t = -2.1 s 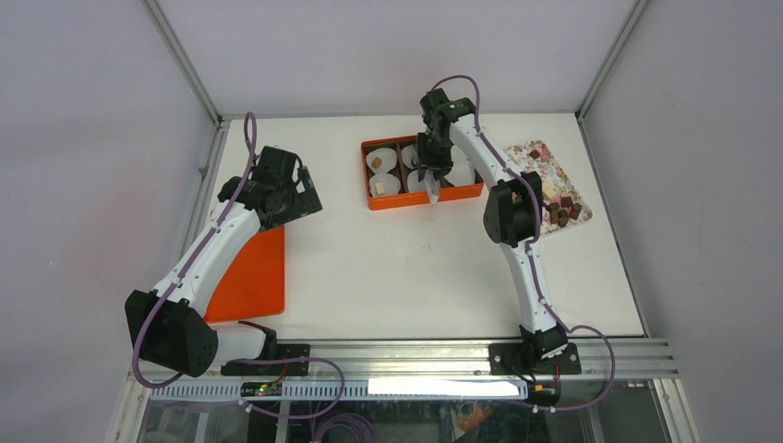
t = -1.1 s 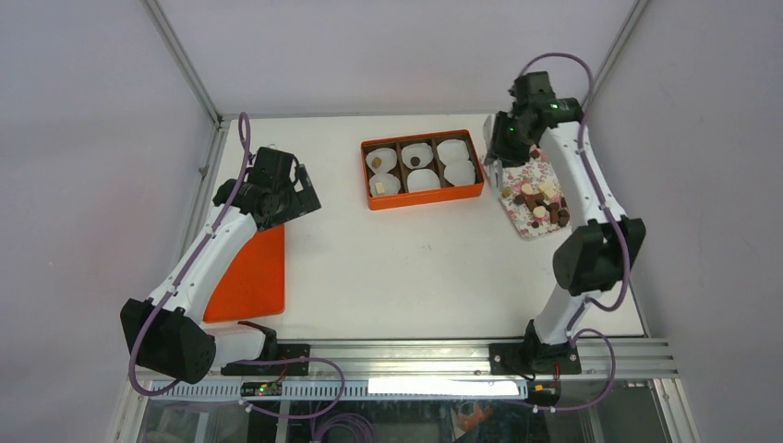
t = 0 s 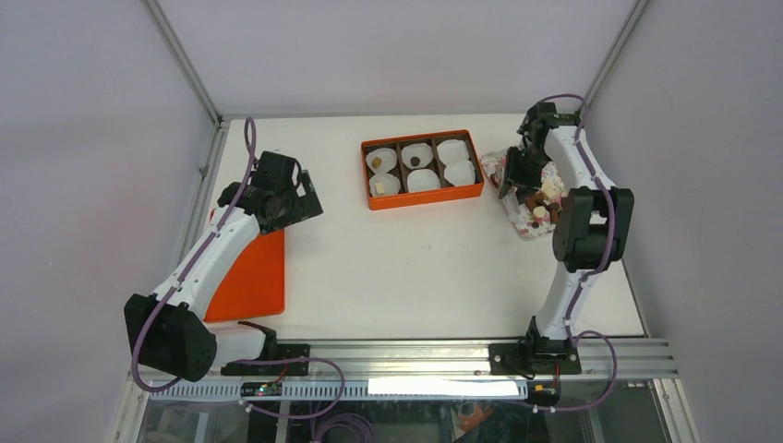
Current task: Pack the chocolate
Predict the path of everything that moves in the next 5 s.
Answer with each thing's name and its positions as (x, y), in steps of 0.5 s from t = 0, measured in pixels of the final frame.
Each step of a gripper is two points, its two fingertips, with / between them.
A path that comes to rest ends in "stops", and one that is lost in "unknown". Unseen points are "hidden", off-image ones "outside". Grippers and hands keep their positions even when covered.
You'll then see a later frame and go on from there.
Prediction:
oblong brown chocolate: (497, 179) (497, 179) (497, 179) (497, 179) (497, 179) (497, 179) (497, 179) (501, 179) (503, 177) (504, 174) (489, 162)

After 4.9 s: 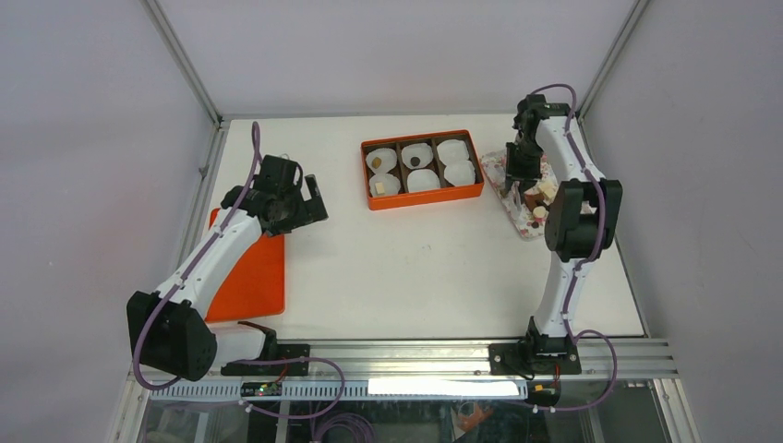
metal tongs: (510, 184) (462, 174) (451, 184) (440, 195) (438, 194) (439, 191) (504, 170) (535, 177) (533, 174) (529, 176) (527, 177)
oblong brown chocolate: (504, 168) (446, 146) (435, 162) (425, 178) stops
robot's right gripper: (509, 193)/(517, 194) (462, 183)/(470, 183) (436, 207)/(444, 206) (437, 207)/(445, 206) (434, 203)/(444, 202) (436, 201)/(446, 200) (503, 175)/(515, 178) (526, 180)/(537, 184) (526, 181)/(538, 185) (521, 184)/(533, 188) (520, 178)/(530, 182)

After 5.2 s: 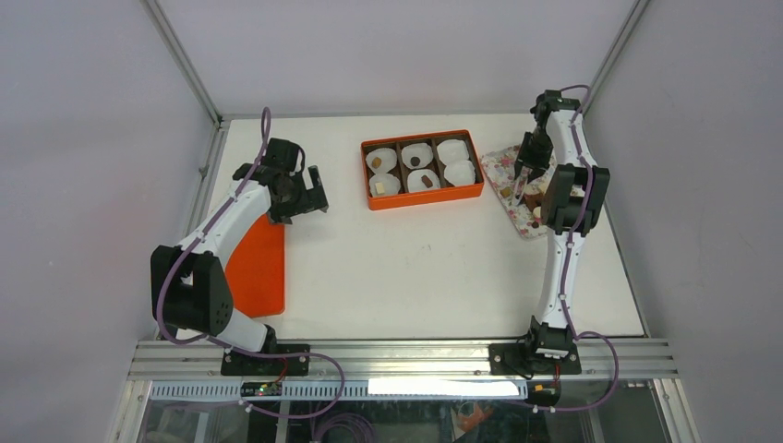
metal tongs: (526, 177) (528, 177) (503, 166) (465, 166) (459, 176) (459, 177) (459, 177) (469, 175) (508, 177) (529, 221) (526, 224)
robot's right gripper: (518, 179)/(528, 182) (519, 188)/(528, 191) (508, 174)/(518, 177) (459, 170)/(468, 171) (454, 180)/(464, 181) (454, 182)/(464, 183) (454, 182)/(464, 183) (454, 182)/(465, 183) (507, 180)/(517, 182) (520, 222)/(530, 227) (516, 229)/(527, 233)

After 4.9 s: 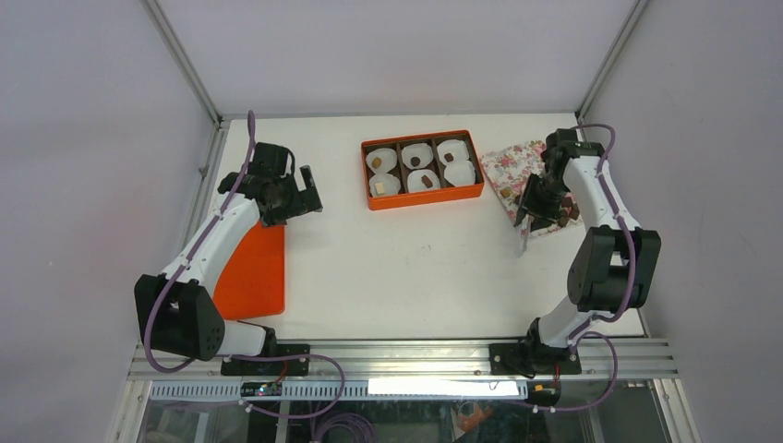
metal tongs: (527, 223) (524, 228) (517, 227) (517, 225) (516, 221) (513, 210) (478, 191) (469, 196) (469, 198) (469, 199) (462, 196)
robot's right gripper: (517, 225)/(528, 230) (513, 234)/(524, 239) (508, 236)/(520, 240) (507, 228)/(518, 232) (507, 228)/(517, 232) (511, 215)/(522, 219) (471, 194)/(481, 196) (464, 206)/(474, 207) (463, 205)/(473, 207) (463, 206)/(474, 207) (460, 201)/(470, 201)

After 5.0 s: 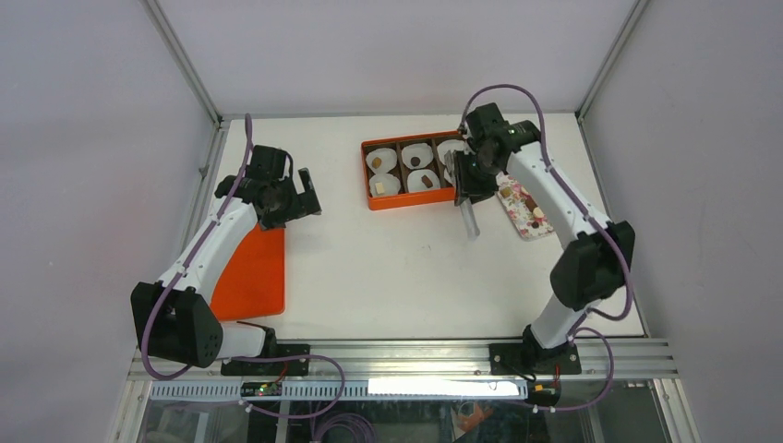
metal tongs: (462, 196) (448, 262) (451, 270) stops
orange box lid: (247, 262) (247, 262) (247, 262) (247, 262) (260, 261) (279, 206) (294, 185) (310, 179) (313, 179) (345, 153) (381, 138)
robot's left gripper: (283, 224)/(318, 212) (276, 228)/(311, 215) (274, 247)/(305, 236) (277, 246)/(298, 239) (290, 240)/(291, 240) (298, 181)/(299, 180) (309, 159)/(310, 159) (316, 148)/(317, 147) (317, 148)/(318, 147) (308, 164)/(331, 144) (300, 156)/(318, 134)
robot's right gripper: (458, 203)/(467, 203) (445, 273)/(454, 270) (446, 276)/(457, 275) (437, 278)/(460, 278) (436, 249)/(460, 252) (430, 211)/(454, 216) (416, 206)/(435, 216) (367, 203)/(390, 202) (323, 217)/(350, 205) (364, 215)/(369, 212) (426, 175)/(430, 171)

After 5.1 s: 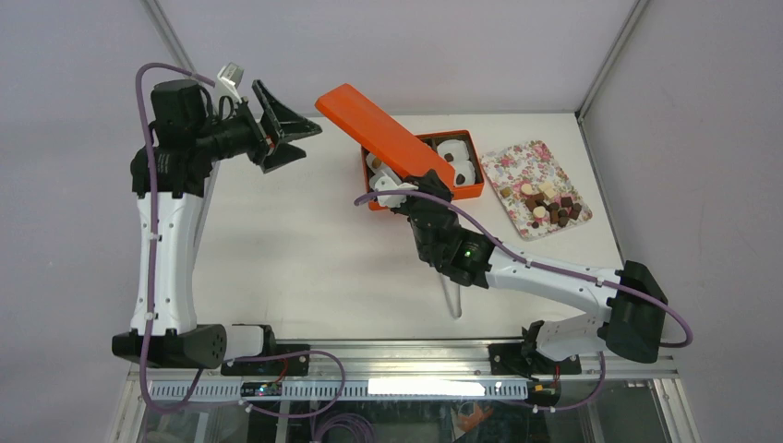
orange box lid: (387, 138) (380, 133) (369, 152) (364, 149) (354, 143) (344, 136) (361, 128) (399, 125) (419, 134) (423, 145) (423, 153)
robot's left gripper: (305, 151)/(321, 127) (306, 139)/(315, 107) (313, 141)/(318, 113) (316, 138)/(317, 134) (308, 126)/(309, 122) (304, 117)/(304, 113) (315, 118)/(314, 114) (362, 132)/(361, 128) (377, 127)/(376, 124) (384, 140)/(384, 137) (383, 146)/(382, 143)
robot's right gripper: (426, 174)/(430, 170) (427, 166)/(430, 163) (416, 179)/(418, 175) (409, 188)/(419, 170) (419, 211)/(453, 177) (452, 152)/(473, 166) (458, 132)/(471, 153) (505, 125)/(524, 150) (502, 131)/(524, 155) (491, 130)/(514, 151) (478, 144)/(502, 161)

